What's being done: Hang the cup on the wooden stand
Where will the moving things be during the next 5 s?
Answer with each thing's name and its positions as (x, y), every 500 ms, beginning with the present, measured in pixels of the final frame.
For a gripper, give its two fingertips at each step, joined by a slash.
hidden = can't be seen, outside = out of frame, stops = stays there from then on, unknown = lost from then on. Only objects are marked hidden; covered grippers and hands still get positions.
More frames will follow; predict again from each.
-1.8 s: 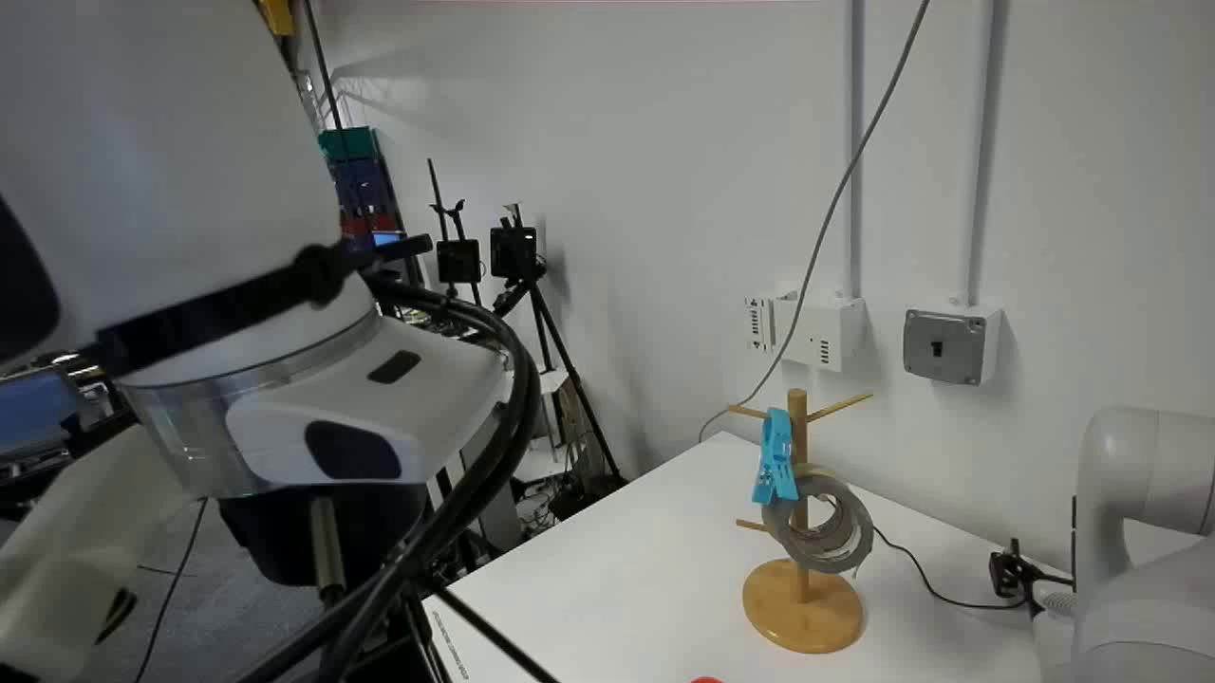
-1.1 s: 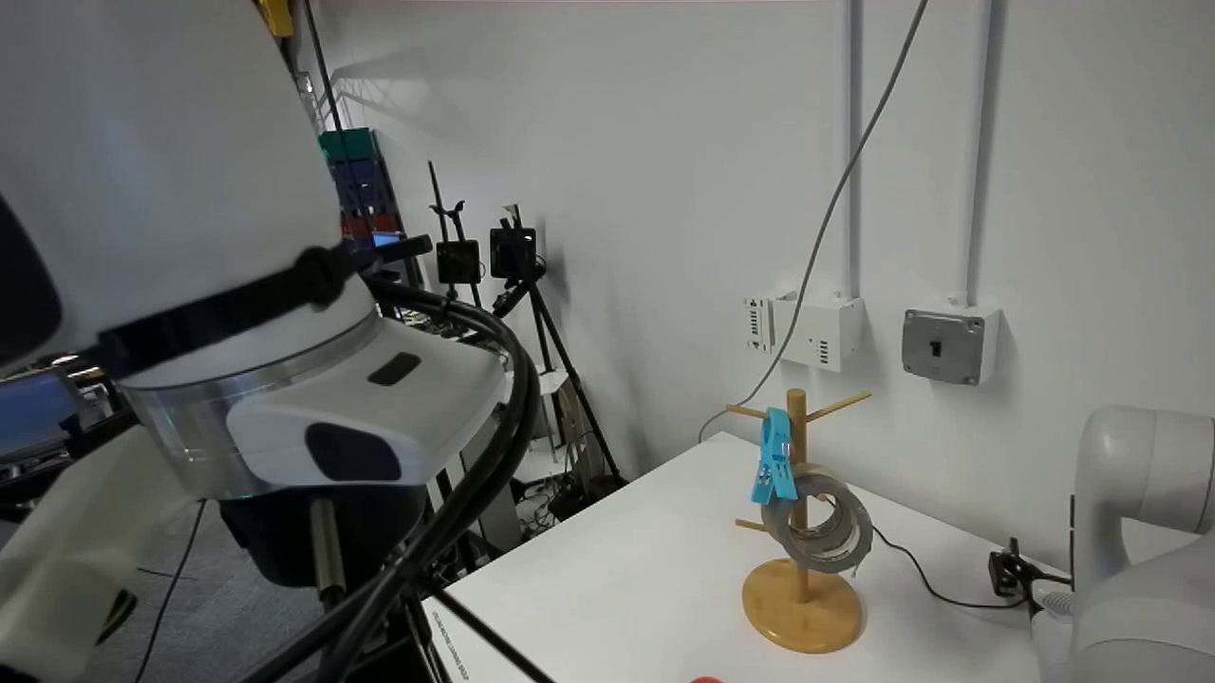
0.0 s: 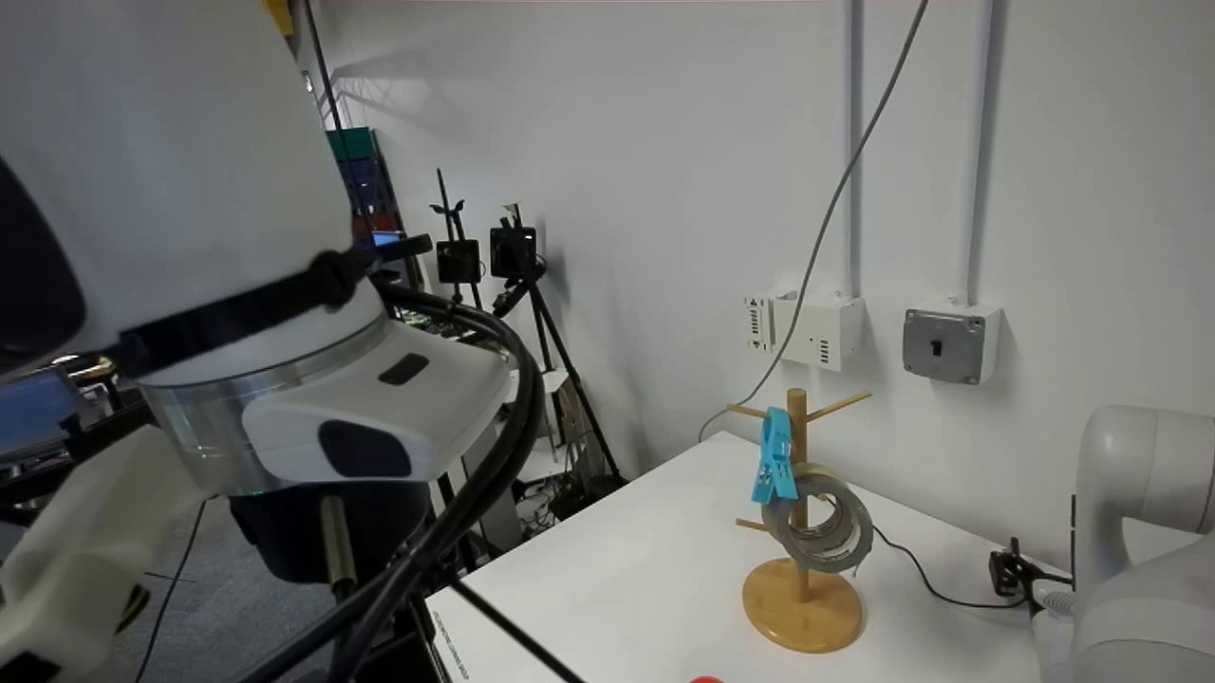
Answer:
gripper: outside/(408, 623) outside/(440, 605) (570, 621)/(524, 557) (584, 606)/(539, 550) (582, 616)/(538, 559) (578, 652)/(534, 593) (590, 639)/(542, 590) (600, 618)/(547, 578) (600, 619)/(547, 579) (598, 625)/(546, 585) (600, 648)/(549, 604)

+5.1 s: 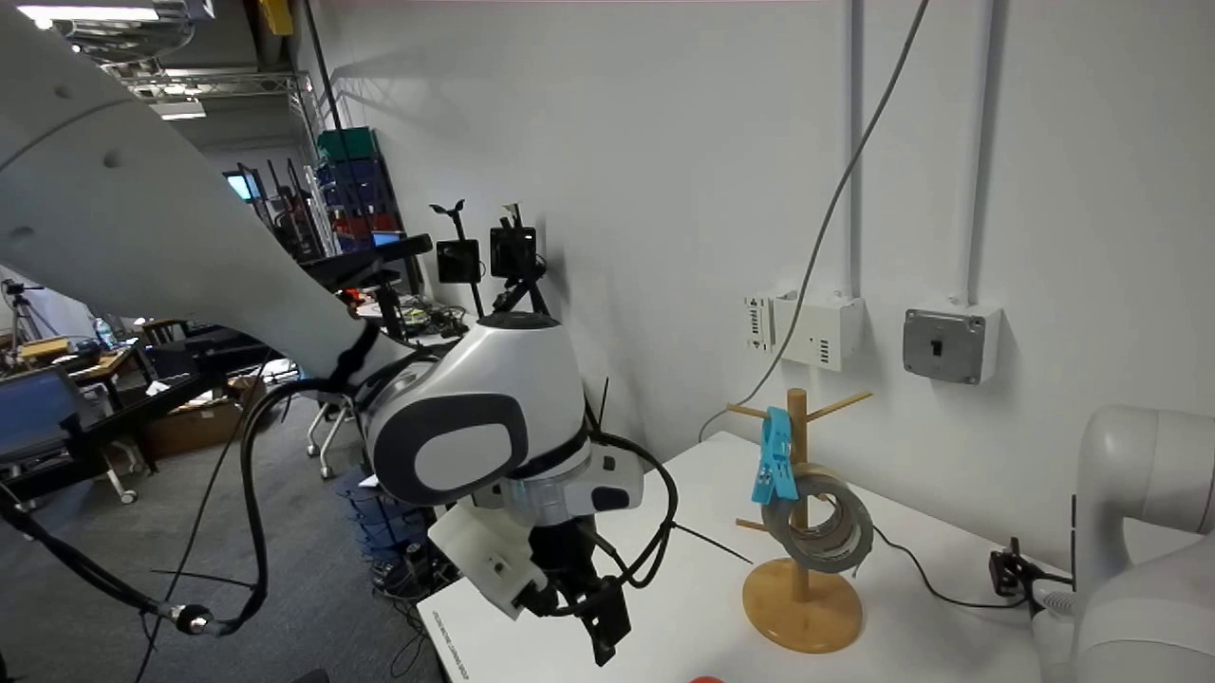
small orange cup: (706, 681) (706, 681) (706, 681) (706, 681) (706, 681) (706, 681) hidden hidden hidden (690, 674) (647, 627)
gripper: (604, 653)/(552, 609) (624, 658)/(571, 616) (648, 654)/(595, 614) (676, 663)/(622, 623) (681, 679)/(628, 638) outside/(626, 650) outside/(639, 654) outside/(647, 661) outside/(663, 680) (671, 667)/(668, 665) (625, 612)/(622, 611)

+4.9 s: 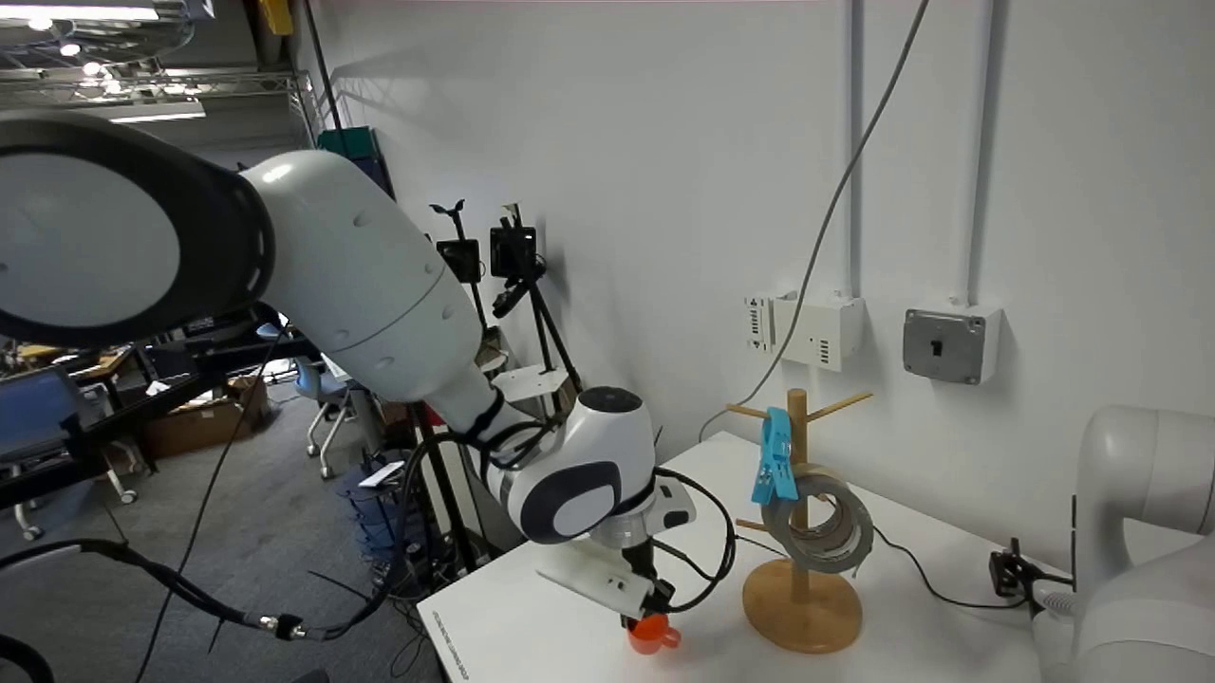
small orange cup: (651, 634) (623, 586) (621, 582) (637, 572) (648, 571) (649, 572) (645, 552) (624, 504) (618, 463) (628, 435) (630, 440)
gripper: (630, 621)/(628, 619) (602, 577)/(598, 577) (602, 576)/(599, 575) (615, 569)/(612, 569) (625, 567)/(622, 567) (627, 572)/(623, 572) (624, 553)/(620, 553) (601, 506)/(598, 506) (596, 467)/(593, 468) (608, 442)/(605, 443) (607, 447)/(604, 448)

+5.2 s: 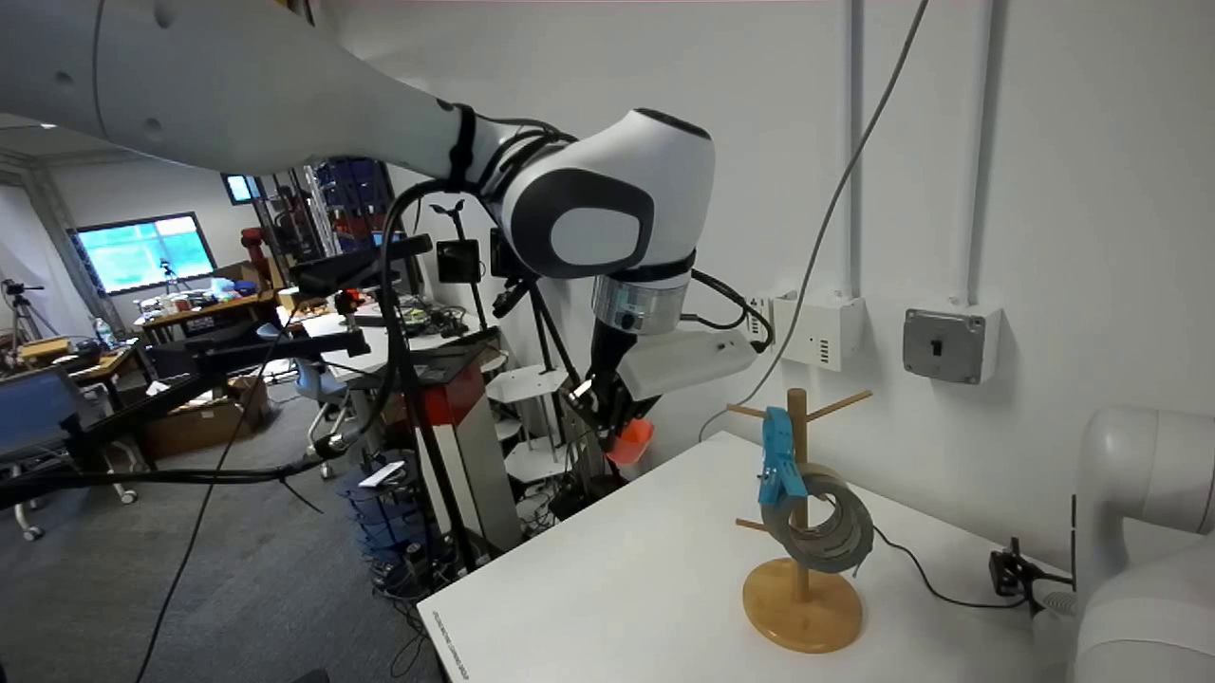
small orange cup: (630, 442) (620, 432) (642, 429) (657, 419) (674, 417) (691, 417) (705, 414) (719, 415) (728, 419) (733, 421) (737, 427)
gripper: (610, 448)/(607, 449) (600, 440)/(598, 441) (627, 437)/(624, 438) (648, 429)/(646, 431) (665, 417)/(664, 419) (685, 428)/(684, 429) (698, 424)/(696, 426) (712, 426)/(711, 427) (720, 429)/(719, 431) (728, 432)/(727, 433) (737, 432)/(728, 443)

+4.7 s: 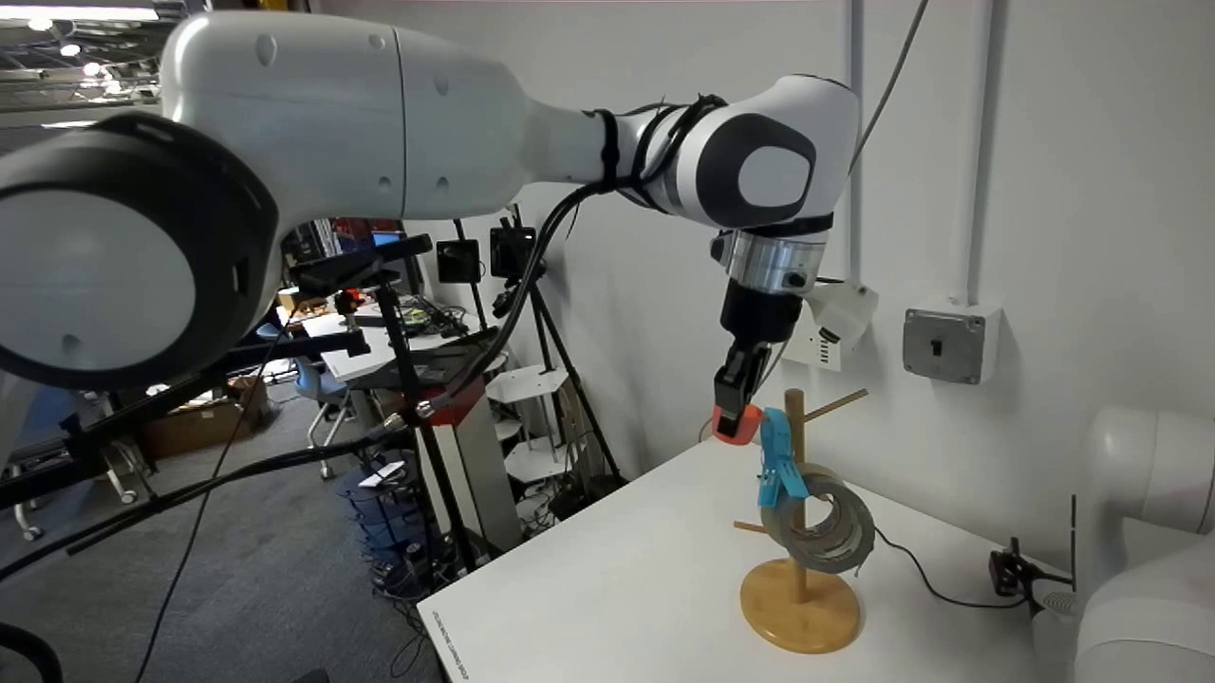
gripper: (731, 433)/(729, 436) (742, 426)/(726, 445) (749, 403)/(717, 428) (738, 363)/(699, 385) (720, 330)/(671, 355) (711, 335)/(652, 363) (701, 372)/(636, 398) (699, 356)/(634, 384) (708, 345)/(643, 376) (689, 365)/(623, 388) (663, 368)/(599, 387)

